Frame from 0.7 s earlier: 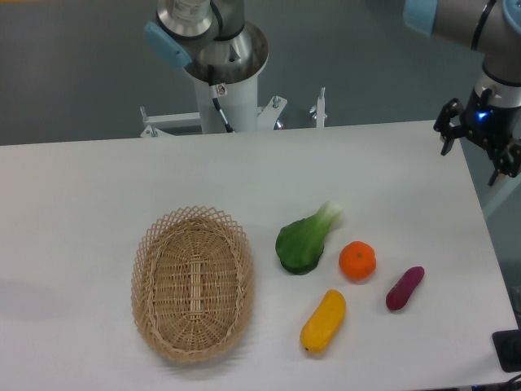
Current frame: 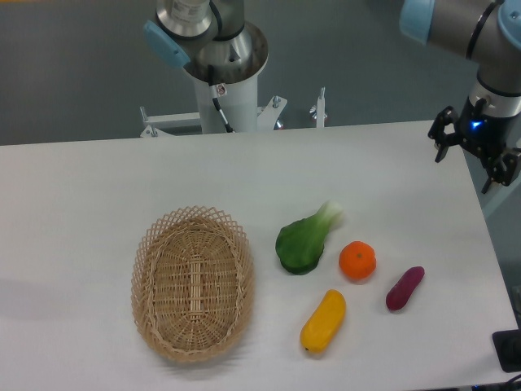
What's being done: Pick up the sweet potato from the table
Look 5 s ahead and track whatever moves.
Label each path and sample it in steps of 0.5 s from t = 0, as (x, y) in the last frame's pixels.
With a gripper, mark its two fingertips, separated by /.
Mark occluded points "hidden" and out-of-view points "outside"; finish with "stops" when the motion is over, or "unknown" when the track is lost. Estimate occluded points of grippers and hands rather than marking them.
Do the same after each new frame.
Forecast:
purple sweet potato: (405, 288) (405, 288) (405, 288) (405, 288) (405, 288) (405, 288) (405, 288) (409, 288) (417, 277) (414, 250) (406, 222)
gripper: (484, 188)/(441, 160) (475, 200)/(430, 174) (466, 237)/(422, 211) (456, 272)/(411, 250) (449, 288)/(406, 265) (436, 291)/(397, 266) (418, 295)/(393, 277) (414, 290)/(403, 282) (441, 283)/(427, 275) (415, 245)/(401, 237) (416, 221)/(401, 214)

